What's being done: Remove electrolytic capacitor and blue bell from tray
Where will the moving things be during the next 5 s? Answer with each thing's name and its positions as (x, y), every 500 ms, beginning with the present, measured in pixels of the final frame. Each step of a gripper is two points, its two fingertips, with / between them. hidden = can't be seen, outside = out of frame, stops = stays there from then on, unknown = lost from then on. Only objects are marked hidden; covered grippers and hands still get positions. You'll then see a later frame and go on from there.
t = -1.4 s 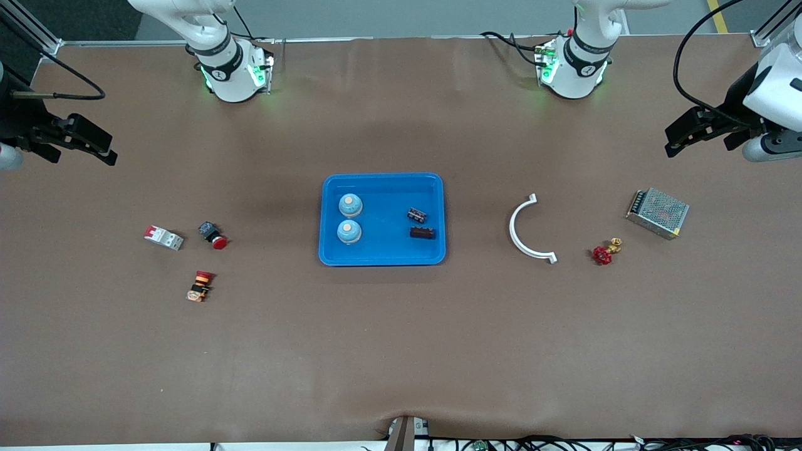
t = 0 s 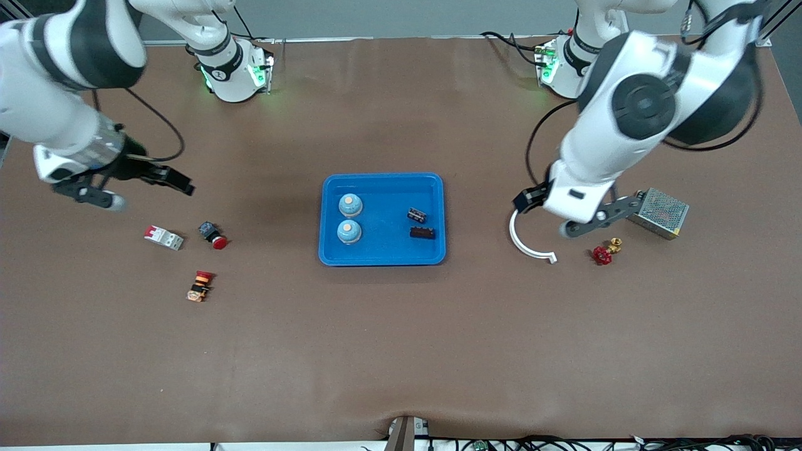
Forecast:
robot's left gripper: (528, 208)/(568, 192) (451, 227)/(479, 202) (417, 228)/(435, 203) (407, 220)/(421, 200) (410, 214)/(419, 202) (414, 214)/(421, 205) (451, 213)/(458, 202) (527, 222)/(535, 211) (556, 223)/(564, 213) (566, 226)/(572, 216) (564, 224)/(570, 214)
robot's right gripper: (154, 182)/(189, 192) (242, 169)/(272, 185) (308, 176)/(332, 194) (325, 199)/(348, 218) (334, 199)/(358, 216) (341, 194)/(365, 210) (337, 197)/(361, 214) (342, 201)/(358, 213) (315, 182)/(337, 196) (258, 187)/(284, 192) (202, 195)/(228, 193)

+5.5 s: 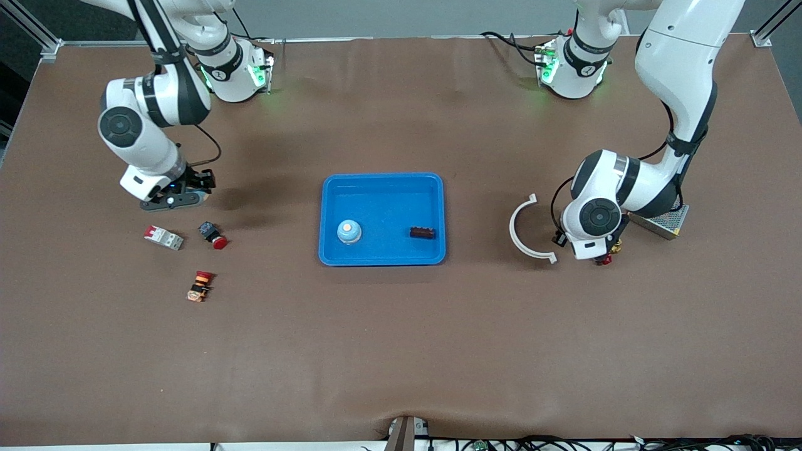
blue bell: (190, 194) (170, 195) (176, 200) (179, 201) stops
robot's left gripper: (560, 232)/(573, 211) (530, 249)/(545, 218) (482, 250)/(490, 217) (440, 251)/(443, 222) (422, 239)/(426, 215) (422, 234)/(424, 219) (421, 237)/(424, 226) (472, 247)/(476, 235) (540, 267)/(545, 256) (557, 280)/(562, 269) (547, 287)/(552, 276)
robot's right gripper: (184, 194)/(208, 191) (157, 197)/(181, 192) (163, 202)/(186, 198) (171, 205)/(193, 202) (171, 205)/(193, 202) (171, 206)/(199, 203) (171, 205)/(202, 198) (174, 181)/(211, 180) (256, 180)/(289, 191) (293, 200)/(320, 216) (314, 219)/(340, 238)

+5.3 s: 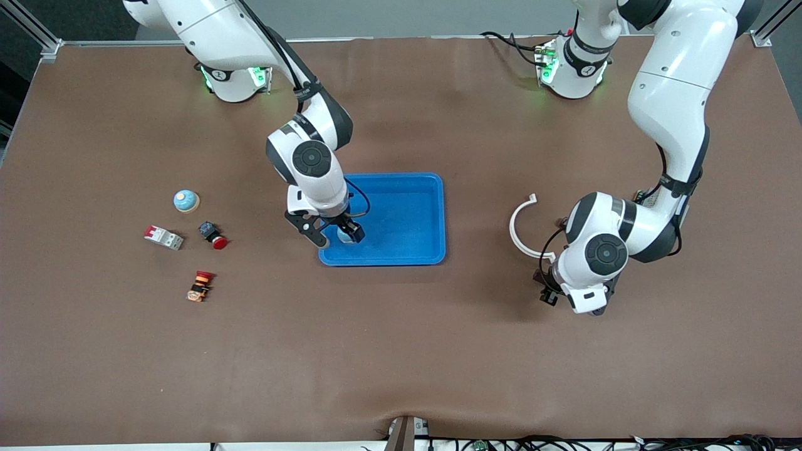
blue bell: (350, 232) (350, 232) (350, 232) (347, 230) (344, 229) (325, 233) (272, 249) (228, 257) (192, 258) (171, 260) (171, 261)
robot's left gripper: (546, 294)/(555, 274) (561, 303)/(578, 271) (594, 288)/(627, 261) (631, 252)/(680, 236) (661, 206)/(717, 198) (673, 178)/(730, 174) (675, 167)/(732, 164) stops
robot's right gripper: (331, 218)/(355, 238) (339, 216)/(362, 236) (340, 218)/(362, 238) (343, 221)/(361, 237) (344, 221)/(359, 234) (332, 212)/(349, 226) (274, 232)/(298, 235) (204, 253)/(229, 249) (175, 256)/(199, 249) (152, 259)/(176, 252) (155, 259)/(178, 253)

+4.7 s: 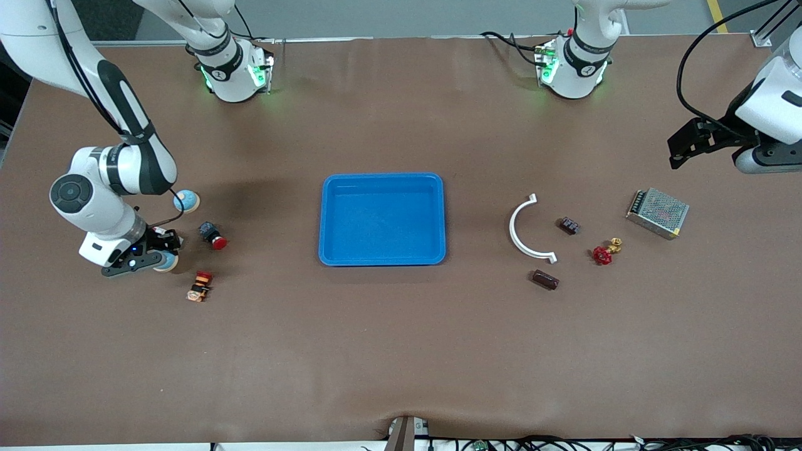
robot's right gripper: (150, 260)/(174, 253) (160, 259)/(182, 254) (162, 261)/(184, 255) (158, 266)/(181, 261) (159, 267)/(180, 262) (148, 266)/(180, 258) (126, 259)/(161, 251) (99, 256)/(137, 248) (85, 264)/(129, 250) (53, 227)/(103, 223) (27, 165)/(81, 171)

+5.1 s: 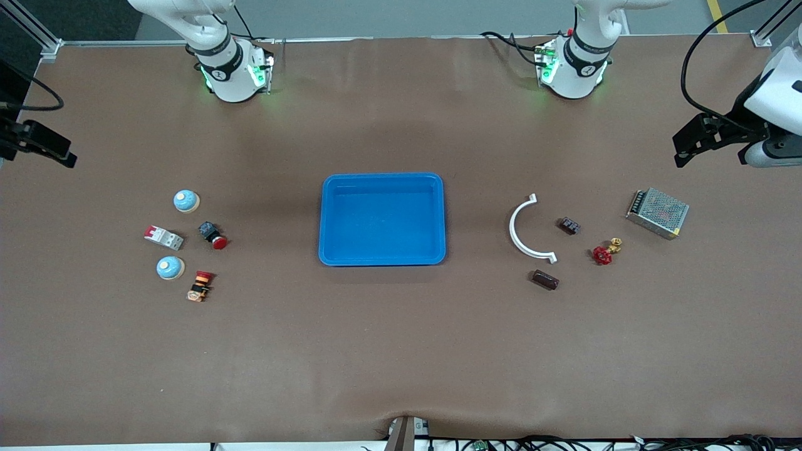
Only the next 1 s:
robot's right gripper: (19, 157)/(74, 163) outside/(53, 147) outside/(55, 160)

